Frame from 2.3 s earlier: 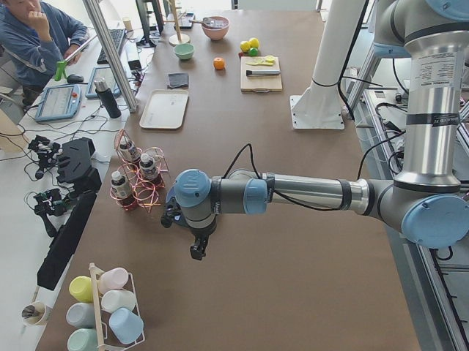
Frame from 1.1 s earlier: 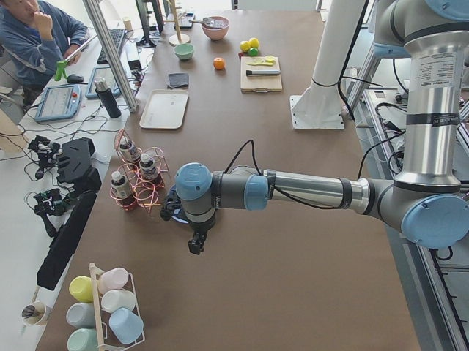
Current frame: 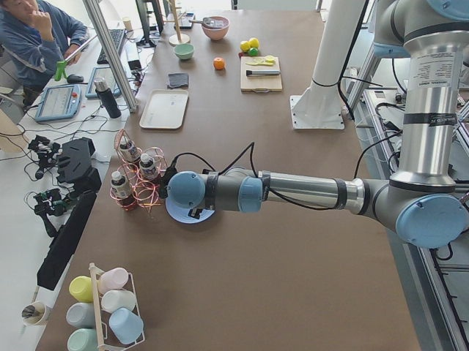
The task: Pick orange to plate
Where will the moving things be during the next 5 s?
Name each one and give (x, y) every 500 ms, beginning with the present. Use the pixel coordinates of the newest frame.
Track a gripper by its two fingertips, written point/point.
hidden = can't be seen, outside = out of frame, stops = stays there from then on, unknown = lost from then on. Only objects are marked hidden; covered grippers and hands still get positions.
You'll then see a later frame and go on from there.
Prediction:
blue plate: (192, 200) (192, 200) (192, 200) (192, 200) (192, 200) (192, 200) (192, 200) (195, 193) (202, 179) (209, 160) (218, 128)
robot's left gripper: (200, 207)/(209, 182) (188, 191)/(197, 166) (177, 194)/(185, 169) (170, 216)/(181, 195) (178, 229)/(188, 209) (183, 236)/(193, 218) (185, 234)/(193, 218) (188, 230)/(193, 218) (195, 214)/(195, 213) (197, 183)/(197, 182) (209, 144)/(210, 143)

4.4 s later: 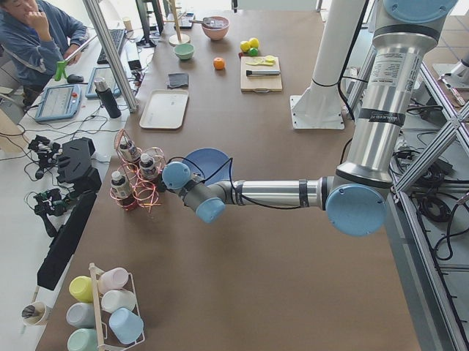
blue plate: (207, 169) (216, 137) (222, 113) (223, 108) stops
robot's left gripper: (197, 194)/(197, 193) (204, 153)/(204, 152) (222, 130)/(222, 129) (223, 123)/(223, 123) (221, 125)/(221, 119) (209, 134)/(210, 119) (195, 154)/(198, 137) (187, 186)/(195, 167) (195, 215)/(204, 193) (199, 219)/(206, 197) (199, 220)/(207, 198)
robot's right gripper: (233, 9)/(231, 3) (232, 9)/(230, 2) (232, 9)/(230, 3) (232, 9)/(230, 3) (231, 8)/(229, 2) (223, 11)/(222, 4) (215, 30)/(216, 23) (215, 44)/(216, 36) (214, 53)/(215, 45) (215, 62)/(216, 54) (217, 66)/(217, 58)

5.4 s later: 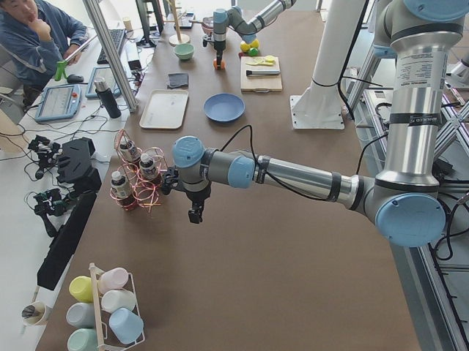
orange: (219, 64) (219, 75) (220, 87) (224, 99) (226, 105) stops
robot's left gripper: (199, 220)/(207, 198) (200, 222)/(207, 199) (201, 224)/(207, 201) (203, 227)/(210, 204) (205, 229)/(211, 206) (210, 234)/(215, 211) (213, 244)/(216, 220) (213, 251)/(215, 225) stops
robot's right gripper: (217, 67)/(218, 60) (214, 74)/(216, 68) (217, 92)/(221, 85) (220, 106)/(225, 98) (223, 109)/(227, 102) (221, 109)/(226, 99) (207, 88)/(212, 79) (199, 54)/(201, 46) (210, 25)/(208, 18) (223, 10)/(222, 3) (231, 8)/(230, 1)

